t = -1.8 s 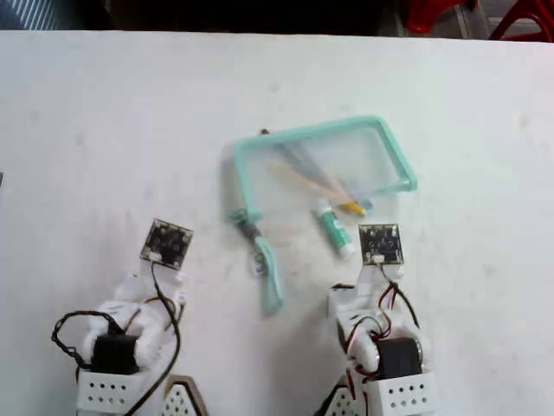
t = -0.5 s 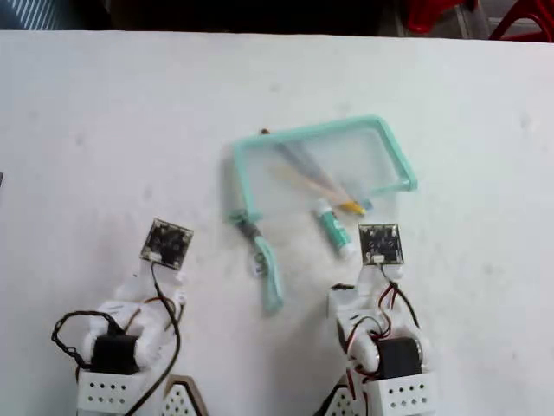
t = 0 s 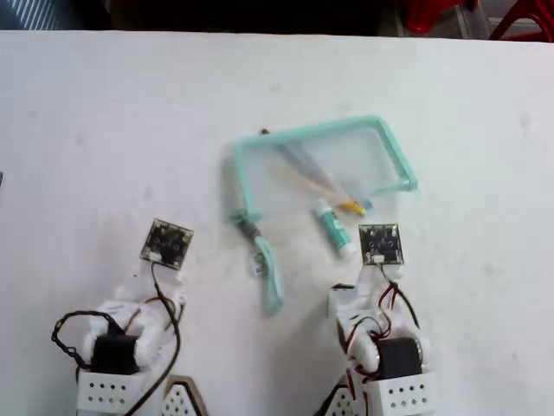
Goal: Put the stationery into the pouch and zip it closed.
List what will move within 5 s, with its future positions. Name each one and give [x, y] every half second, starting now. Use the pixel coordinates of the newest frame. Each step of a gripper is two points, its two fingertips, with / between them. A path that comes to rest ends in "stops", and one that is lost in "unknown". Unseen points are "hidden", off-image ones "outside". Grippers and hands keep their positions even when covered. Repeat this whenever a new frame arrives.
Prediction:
left gripper: [164, 269]/[171, 270] [164, 269]/[171, 270] [164, 269]/[171, 270] [160, 258]/[167, 260] [150, 231]/[156, 233] [140, 203]/[146, 204] [141, 198]/[147, 198] [131, 197]/[138, 198] [124, 195]/[133, 195] [119, 198]/[130, 200] [119, 201]/[131, 202]
right gripper: [351, 288]/[364, 286] [351, 288]/[364, 286] [351, 288]/[364, 286] [351, 287]/[364, 285] [349, 275]/[367, 273] [351, 254]/[378, 251] [359, 231]/[393, 220] [334, 222]/[361, 210] [281, 232]/[304, 215] [245, 242]/[269, 225] [246, 229]/[265, 216]

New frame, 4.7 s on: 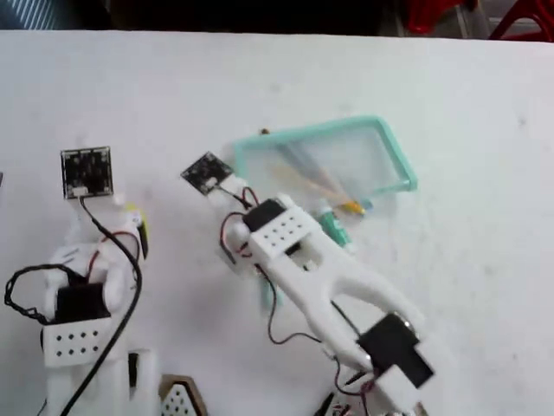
translucent mint zipper pouch: [322, 170] [326, 166] [330, 163] [305, 141] [263, 140] [269, 148] [264, 182] [257, 163] [277, 169] [273, 167] [268, 166]
left gripper: [117, 202]/[129, 204] [121, 200]/[133, 201] [126, 198]/[136, 199] [154, 201]/[173, 203] [167, 203]/[191, 205] [139, 197]/[168, 194] [162, 192]/[204, 199] [143, 203]/[190, 212] [183, 212]/[231, 237] [238, 205]/[255, 214] [247, 193]/[257, 197]
right gripper: [241, 243]/[264, 227] [250, 220]/[266, 209] [260, 197]/[269, 192] [268, 121]/[277, 116] [276, 57]/[286, 53] [274, 61]/[285, 56] [279, 95]/[289, 90] [279, 94]/[289, 88] [269, 94]/[279, 88] [264, 91]/[274, 87] [273, 101]/[283, 96]

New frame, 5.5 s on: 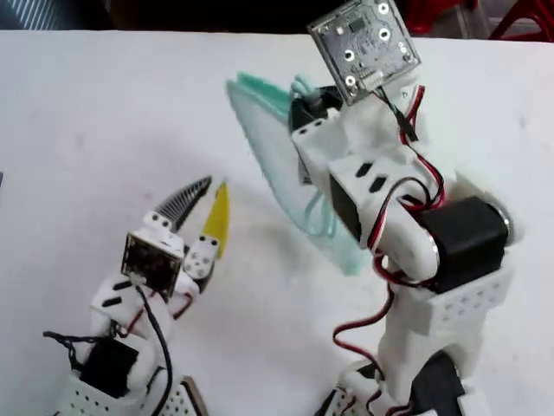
translucent mint zipper pouch: [301, 169] [260, 208] [249, 215] [239, 242] [236, 240] [227, 233] [218, 227] [222, 216] [228, 176] [225, 170] [226, 177]
left gripper: [211, 177]/[226, 180] [209, 183]/[231, 191] [192, 177]/[225, 195] [177, 166]/[219, 191] [173, 169]/[216, 193] [166, 186]/[213, 207] [160, 204]/[210, 220] [187, 186]/[229, 209] [204, 138]/[239, 170] [195, 141]/[229, 143] [198, 161]/[238, 176]
right gripper: [301, 95]/[312, 90] [243, 172]/[253, 166] [223, 205]/[231, 198] [220, 238]/[229, 231] [217, 242]/[226, 235] [214, 223]/[223, 217] [210, 205]/[219, 198] [214, 190]/[222, 183] [223, 147]/[231, 141] [228, 130]/[237, 124] [219, 129]/[227, 123]

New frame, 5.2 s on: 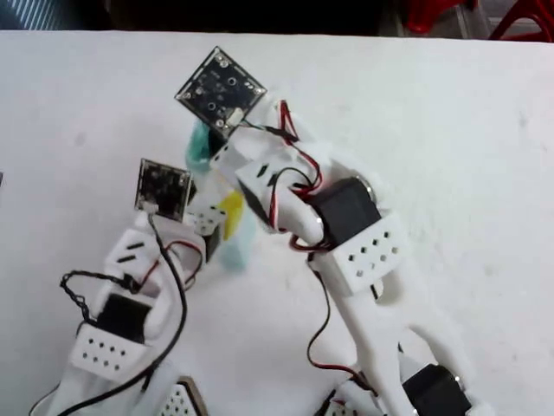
translucent mint zipper pouch: [227, 180] [225, 186] [224, 189] [224, 193] [226, 196] [229, 192] [231, 189] [232, 188] stops
left gripper: [199, 169]/[241, 189] [194, 170]/[234, 187] [196, 179]/[227, 190] [197, 185]/[223, 190] [196, 186]/[221, 186] [198, 187]/[225, 188] [203, 189]/[230, 191] [203, 189]/[229, 191] [201, 189]/[228, 190] [199, 188]/[233, 191] [196, 186]/[239, 192]
right gripper: [215, 128]/[223, 122] [218, 149]/[227, 143] [207, 153]/[215, 147] [209, 148]/[218, 142] [224, 129]/[233, 124] [244, 99]/[253, 94] [274, 69]/[282, 65] [278, 61]/[289, 57] [304, 51]/[330, 47] [313, 85]/[343, 76] [316, 130]/[347, 115]

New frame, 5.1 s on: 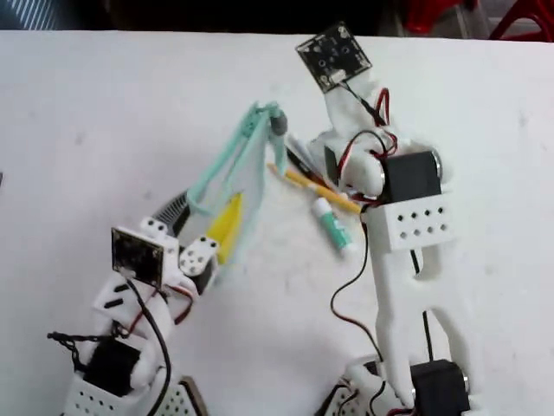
translucent mint zipper pouch: [234, 185] [219, 180] [189, 180] [190, 179] [194, 179] [194, 179] [200, 179] [211, 180] [222, 182] stops
red and black pencil: [301, 164] [301, 164] [301, 164] [301, 164] [302, 164] [312, 173] [326, 168] [340, 148] [354, 129] [289, 119] [196, 119]
yellow pen: [317, 189] [317, 189] [317, 189] [317, 189] [316, 189] [324, 197] [332, 203] [334, 205] stops
left gripper: [196, 185]/[241, 192] [173, 189]/[204, 181] [141, 190]/[170, 175] [144, 190]/[173, 176] [148, 189]/[177, 176] [148, 189]/[177, 176] [156, 189]/[189, 179] [169, 188]/[207, 183] [183, 187]/[225, 187] [189, 188]/[234, 191] [190, 188]/[235, 193]
right gripper: [317, 139]/[348, 123] [307, 170]/[336, 154] [286, 168]/[312, 153] [278, 161]/[304, 147] [280, 157]/[301, 145] [294, 160]/[306, 152] [312, 149]/[320, 144] [327, 128]/[337, 124] [343, 106]/[353, 103] [272, 98]/[282, 90] [169, 100]/[181, 88]

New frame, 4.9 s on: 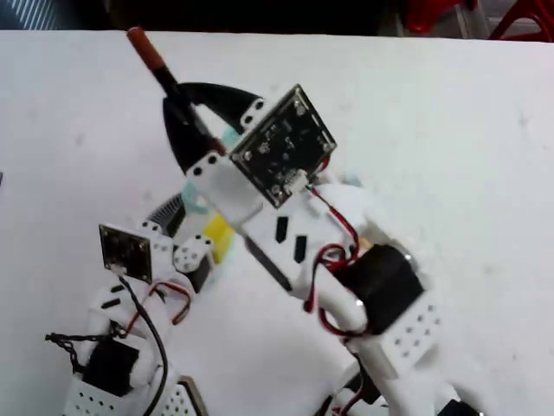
red and black pencil: [196, 117] [197, 128] hidden hidden hidden hidden hidden hidden hidden hidden hidden
yellow pen: [337, 207] [337, 207] hidden hidden [337, 207] [336, 207] [334, 206] [333, 207] [326, 210] [321, 212] [321, 212]
green and white glue stick: hidden [334, 227] hidden hidden [334, 227] [334, 227] [334, 227] [331, 229] [323, 233] [318, 235] [318, 235]
left gripper: [190, 188]/[235, 193] [190, 188]/[235, 194] [190, 188]/[235, 194] [190, 188]/[235, 194] [189, 188]/[233, 192] [185, 188]/[229, 190] [173, 187]/[219, 185] stops
right gripper: [168, 97]/[180, 85] [172, 113]/[184, 102] [200, 119]/[234, 94] [244, 122]/[294, 90] [327, 116]/[368, 107] [310, 151]/[343, 141] [309, 161]/[339, 151] [313, 161]/[336, 151] [314, 158]/[331, 151] [322, 148]/[332, 144] [332, 134]/[343, 132]

